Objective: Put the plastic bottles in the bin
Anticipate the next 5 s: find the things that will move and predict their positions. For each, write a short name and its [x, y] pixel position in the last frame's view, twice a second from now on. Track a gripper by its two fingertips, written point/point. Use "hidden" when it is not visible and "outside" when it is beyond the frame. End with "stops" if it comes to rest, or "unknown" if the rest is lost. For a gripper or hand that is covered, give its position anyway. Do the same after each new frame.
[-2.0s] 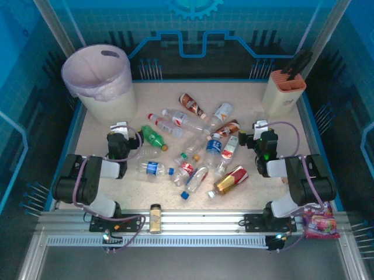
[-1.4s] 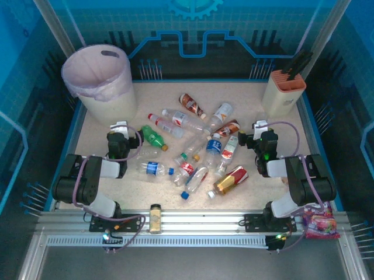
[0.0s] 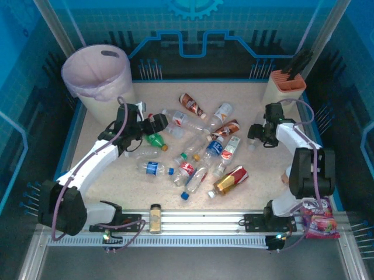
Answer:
clear square bottle with white label: [257, 131] [256, 127] [247, 124] [202, 113] [191, 111] [170, 87] [117, 48] [79, 37] hidden hidden hidden
robot's left gripper: [148, 128]/[165, 121] [154, 127]/[169, 119] [165, 119]/[175, 108] [185, 110]/[193, 100] [188, 109]/[193, 101] [167, 84]/[172, 76] [99, 37]/[106, 28] [70, 37]/[80, 30] [94, 68]/[105, 65] [96, 76]/[116, 71] [73, 47]/[99, 44]
robot's right gripper: [252, 136]/[268, 141] [249, 139]/[262, 143] [250, 136]/[262, 138] [202, 133]/[212, 130] [194, 133]/[202, 129] [195, 114]/[210, 114] [212, 125]/[228, 127] [218, 136]/[236, 137] [226, 135]/[245, 139] [238, 145]/[256, 154] [232, 170]/[249, 181]

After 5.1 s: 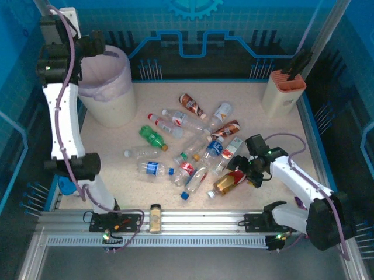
red and gold bottle: [229, 181] [228, 182] [230, 168] [214, 132] [204, 128] [203, 126] [164, 81] [112, 47] [94, 54] [96, 68] hidden
robot's left gripper: [68, 40]/[96, 37] [146, 85]/[169, 91] [175, 118]/[192, 119] [199, 130]/[213, 130] [201, 132]/[213, 132] [200, 130]/[210, 129] [168, 79]/[178, 78] [99, 48]/[111, 43] [84, 61]/[95, 56] [96, 80]/[107, 77] [96, 83]/[116, 78]
robot's right gripper: [231, 171]/[248, 182] [230, 169]/[243, 180] [233, 154]/[244, 162] [214, 119]/[222, 124] [206, 114]/[213, 119] [208, 109]/[218, 118] [222, 116]/[235, 123] [227, 132]/[241, 138] [229, 140]/[244, 145] [232, 142]/[249, 150] [236, 141]/[253, 151]

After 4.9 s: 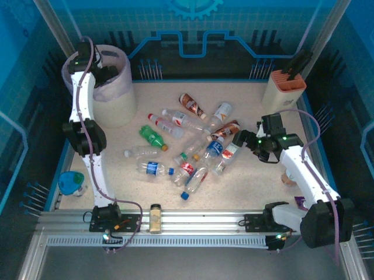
clear tea bottle with red and white label: [228, 155] [228, 155] [228, 155] [229, 155] [227, 150] [220, 142] [215, 139] [214, 136] [181, 84] [126, 54] [96, 50]
robot's left gripper: [97, 83]/[114, 78] [94, 77]/[114, 72] [84, 59]/[110, 56] [159, 124]/[177, 122] [190, 136]/[205, 133] [208, 139]/[222, 137] [213, 138]/[221, 136] [212, 136]/[219, 134] [179, 90]/[187, 89] [120, 53]/[129, 50] [90, 47]/[99, 42]
robot's right gripper: [236, 142]/[253, 152] [232, 140]/[247, 152] [229, 142]/[244, 153] [230, 139]/[240, 147] [229, 131]/[238, 137] [216, 122]/[222, 128] [213, 118]/[220, 125] [219, 112]/[229, 124] [225, 121]/[237, 131] [219, 134]/[233, 140] [221, 138]/[236, 143]

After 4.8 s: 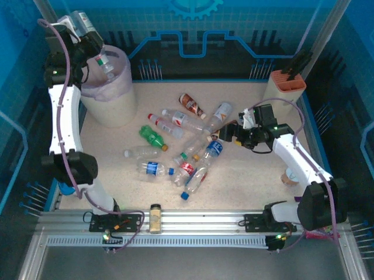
clear tea bottle with red and white label: [93, 43] [99, 61] [102, 71] hidden hidden hidden hidden hidden hidden hidden hidden
brown coffee bottle: [225, 130] [225, 130] [225, 130] [225, 130] [225, 130] [225, 130] [225, 131] [223, 129] [221, 126] [218, 123] [212, 123]
robot's left gripper: [86, 43]/[96, 38] [99, 67]/[107, 62] [105, 82]/[114, 79] [102, 85]/[120, 80] [97, 72]/[117, 67] [92, 60]/[116, 56] [158, 122]/[178, 126] [166, 142]/[184, 142] [170, 137]/[187, 137] [192, 129]/[207, 131] [204, 133]/[216, 133]
robot's right gripper: [219, 137]/[234, 142] [223, 139]/[239, 144] [225, 142]/[241, 147] [229, 142]/[246, 149] [227, 136]/[240, 147] [230, 126]/[240, 138] [230, 121]/[238, 133] [231, 121]/[236, 130] [234, 114]/[240, 121] [222, 107]/[229, 111] [207, 111]/[211, 115]

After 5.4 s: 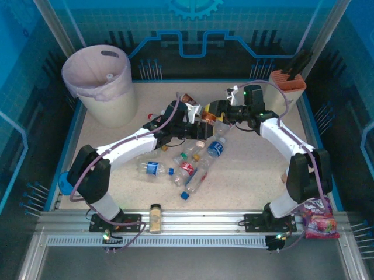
brown coffee bottle: [206, 124] [203, 120] [157, 65] [103, 51] [97, 60] [103, 70] [106, 78] [103, 83] stops
robot's left gripper: [207, 132]/[214, 132] [203, 127]/[210, 128] [158, 74]/[165, 73] [101, 58]/[109, 54] [96, 65]/[103, 61] [103, 84]/[110, 81] [100, 88]/[118, 83] [91, 71]/[111, 66] [113, 72]/[137, 73] [152, 130]/[171, 129] [160, 135]/[179, 132]
robot's right gripper: [206, 110]/[211, 115] [218, 106]/[226, 115] [225, 124]/[235, 132] [227, 131]/[239, 139] [230, 137]/[242, 144] [230, 138]/[243, 146] [230, 139]/[243, 147] [231, 130]/[246, 140] [228, 115]/[242, 128] [225, 107]/[238, 121] [224, 107]/[235, 118]

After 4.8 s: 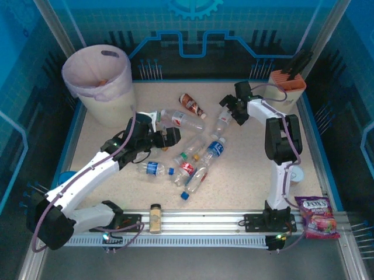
clear bottle with white and orange label: [223, 121] [223, 122] [226, 114] [217, 119] [212, 121] [208, 121] [206, 120] [198, 108] [144, 59] [97, 48] [101, 62]
robot's left gripper: [160, 136]/[178, 134] [161, 135]/[179, 132] [179, 131]/[194, 128] [205, 125]/[218, 122] [205, 123]/[219, 120] [201, 124]/[215, 122] [203, 123]/[213, 121] [192, 110]/[203, 109] [140, 61]/[152, 59] [86, 50]/[98, 43] [97, 71]/[108, 66]
robot's right gripper: [224, 106]/[236, 120] [224, 109]/[233, 118] [229, 100]/[238, 108] [209, 103]/[216, 110] [209, 103]/[216, 109] [204, 104]/[210, 110] [202, 101]/[210, 110] [223, 98]/[234, 109] [224, 130]/[239, 138] [225, 136]/[240, 144] [226, 139]/[240, 147]

